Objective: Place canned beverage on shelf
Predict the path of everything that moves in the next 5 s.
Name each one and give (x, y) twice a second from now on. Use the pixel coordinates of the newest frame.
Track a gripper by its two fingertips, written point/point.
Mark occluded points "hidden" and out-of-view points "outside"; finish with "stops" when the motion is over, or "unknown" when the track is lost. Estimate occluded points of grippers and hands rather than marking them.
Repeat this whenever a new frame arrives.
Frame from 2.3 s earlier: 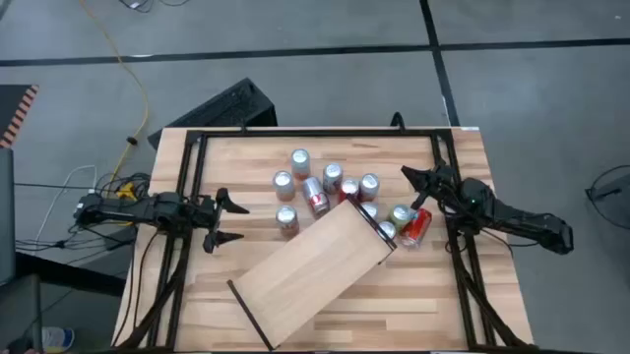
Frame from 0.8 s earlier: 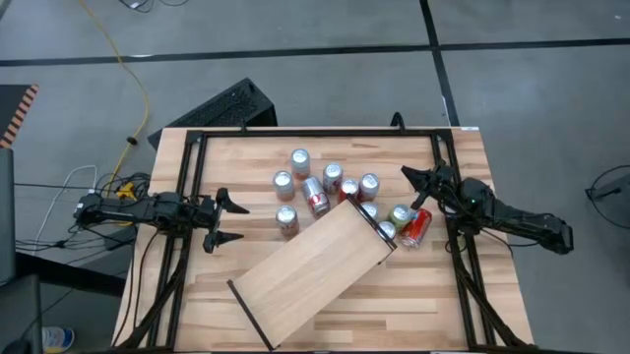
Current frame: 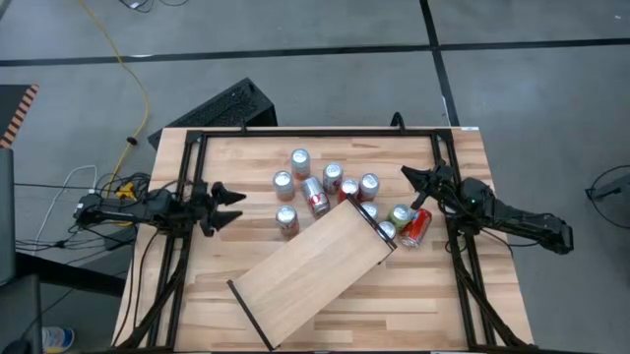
robot's left gripper: (246, 197)/(241, 211) (240, 180)/(237, 183) stops
robot's right gripper: (402, 169)/(402, 169) (402, 169)/(402, 169) (402, 169)/(402, 169) (403, 168)/(403, 168) (402, 170)/(402, 170) (421, 154)/(423, 148) (389, 161)/(400, 146) (374, 176)/(385, 160) (368, 186)/(377, 170) (365, 190)/(373, 173) (368, 184)/(374, 173)

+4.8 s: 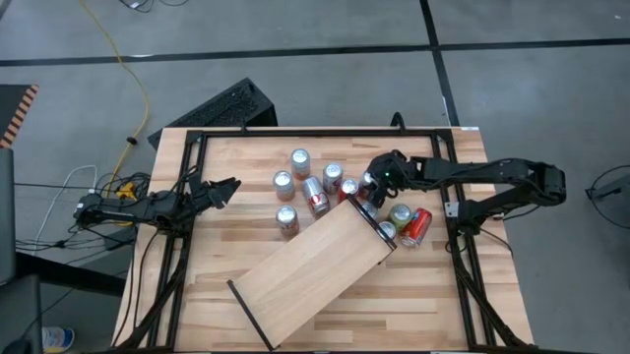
silver and red soda can: (367, 186) (364, 165) (361, 144) (325, 189) (300, 248) (292, 278) (288, 300) (295, 297) (307, 290) stops
robot's left gripper: (236, 177)/(240, 181) (236, 177)/(240, 181) (236, 178)/(241, 182) (238, 181)/(242, 184) (242, 185)/(244, 190) (243, 188)/(244, 193) stops
robot's right gripper: (366, 185)/(373, 173) (370, 172)/(377, 160) (361, 147)/(369, 133) (328, 195)/(329, 174) (302, 254)/(297, 232) (296, 307)/(285, 286) (294, 315)/(282, 295) (300, 306)/(289, 287) (310, 298)/(300, 280) (314, 299)/(303, 278) (311, 303)/(298, 277)

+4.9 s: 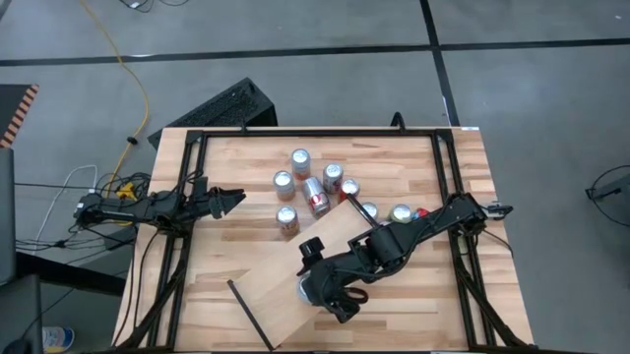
silver and red soda can: (310, 288) (310, 288) (310, 288) (309, 289) (303, 293) (300, 298) (300, 298) (295, 303) (290, 309) (285, 313) (281, 316)
robot's right gripper: (312, 302)/(299, 276) (326, 294)/(316, 265) (343, 270)/(344, 259) (325, 274)/(325, 274) (310, 280)/(310, 280) (314, 271)/(314, 271) (315, 283)/(315, 283) (304, 291)/(304, 291) (311, 294)/(311, 294) (300, 303)/(300, 303) (296, 310)/(296, 310)

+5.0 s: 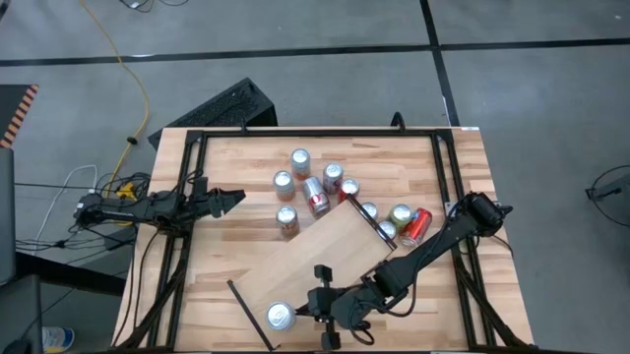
robot's left gripper: (245, 191)/(245, 195) (245, 191)/(245, 194) (245, 191)/(244, 194) (244, 189)/(244, 192) (240, 183)/(242, 186) (233, 175)/(237, 175) (231, 173)/(235, 172) stops
robot's right gripper: (296, 310)/(296, 310) (303, 292)/(303, 292) (316, 217)/(318, 201) (295, 174)/(301, 153) (314, 161)/(320, 142) (375, 173)/(385, 156) (384, 195)/(387, 175) (375, 209)/(373, 190) (372, 216)/(366, 197) (370, 219)/(364, 200) (368, 221)/(362, 203)

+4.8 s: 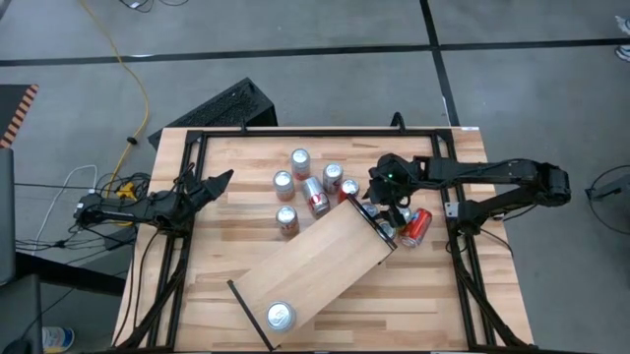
silver and red soda can: (367, 215) (367, 215) (368, 212) (374, 187) (375, 160) (356, 145) (332, 178) (318, 208) (305, 241) (301, 261) (301, 267)
robot's right gripper: (369, 219)/(363, 200) (368, 221)/(361, 203) (368, 216)/(365, 204) (377, 193)/(378, 182) (376, 159)/(379, 146) (358, 145)/(359, 130) (332, 181)/(328, 165) (316, 212)/(309, 197) (302, 249)/(292, 234) (304, 267)/(292, 253) (307, 275)/(293, 262)

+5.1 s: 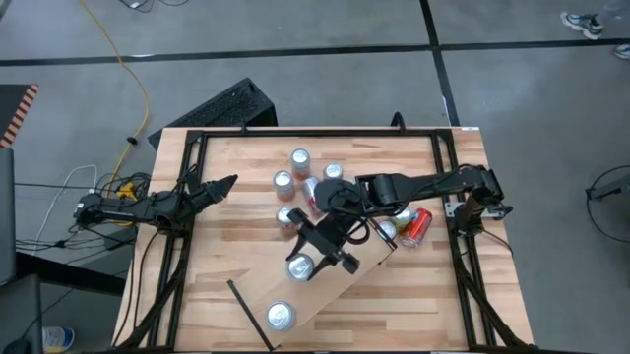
silver and red soda can: (300, 267) (296, 271) (291, 271) (284, 271) stops
robot's right gripper: (304, 275)/(291, 262) (300, 282)/(285, 271) (297, 277)/(282, 265) (287, 276)/(272, 265) (285, 272)/(271, 261) (284, 273)/(269, 263) (284, 277)/(269, 266) (285, 278)/(268, 265) (286, 279)/(269, 267) (287, 279)/(269, 266) (282, 263)/(267, 249)

